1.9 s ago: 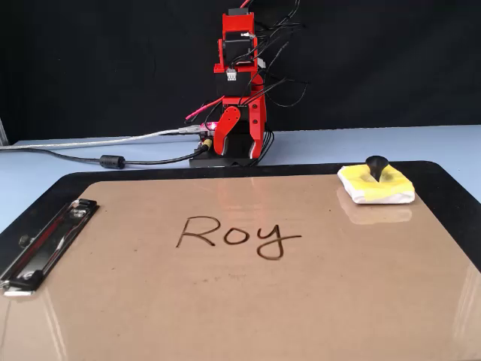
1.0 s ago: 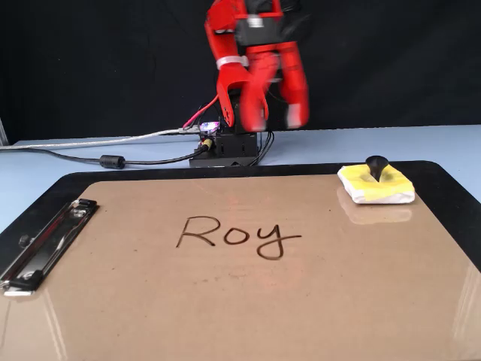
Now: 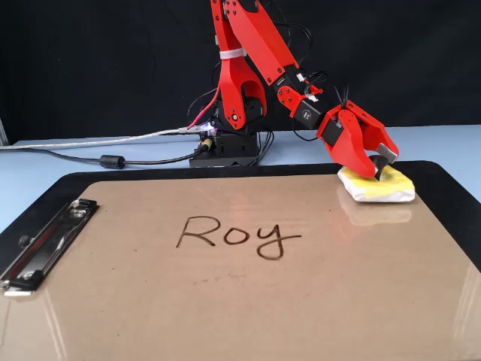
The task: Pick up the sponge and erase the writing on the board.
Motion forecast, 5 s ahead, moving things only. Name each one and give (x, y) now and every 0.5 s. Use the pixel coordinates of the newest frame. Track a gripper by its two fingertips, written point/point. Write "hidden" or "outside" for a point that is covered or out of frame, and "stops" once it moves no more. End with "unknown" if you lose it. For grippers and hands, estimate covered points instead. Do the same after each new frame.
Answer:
yellow sponge with black knob: (377, 181) (378, 182) (354, 161) (255, 176) (175, 202) (184, 210) (210, 193) (217, 190) (202, 226) (183, 226) (184, 216)
red robot gripper: (374, 175)/(394, 159) (379, 180)/(395, 166) (351, 162)/(371, 151) (243, 172)/(263, 169) (154, 194)/(173, 198) (166, 201)/(185, 206) (193, 188)/(211, 191) (202, 191)/(217, 192) (182, 228)/(196, 229) (161, 225)/(174, 227) (162, 213)/(174, 215)

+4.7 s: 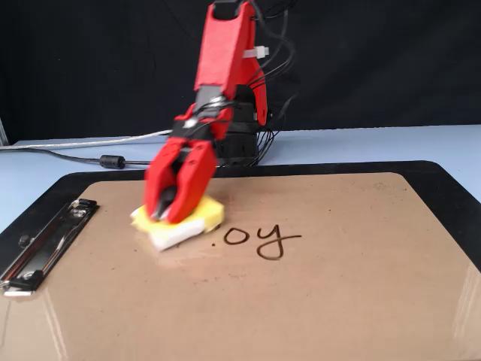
yellow sponge with black knob: (177, 220) (188, 213) (198, 205) (204, 211) (207, 226) (213, 238) (231, 239) (242, 205) (246, 218) (265, 238) (269, 214)
red robot gripper: (154, 218)/(167, 220) (167, 210)/(179, 212) (180, 202)/(191, 203) (186, 209)/(198, 211) (188, 228)/(202, 228) (195, 242)/(209, 242) (217, 244)/(232, 243) (231, 207)/(245, 206) (237, 221)/(252, 220) (259, 242)/(274, 240) (265, 219)/(279, 218)

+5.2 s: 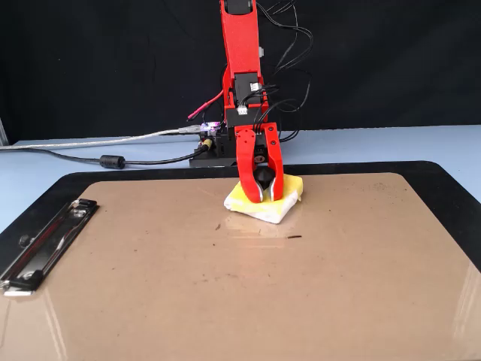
yellow sponge with black knob: (264, 196) (280, 238) (293, 227) (277, 195) (227, 215) (195, 245) (222, 199) (267, 224) (342, 196) (386, 180) (382, 180)
red robot gripper: (261, 201)/(273, 199) (278, 240)/(294, 238) (293, 233)/(308, 231) (275, 201)/(289, 199) (213, 218)/(226, 217) (174, 247)/(188, 248) (209, 200)/(221, 200) (262, 225)/(277, 223) (349, 198)/(360, 191) (375, 179)/(388, 171) (313, 173)/(333, 168)

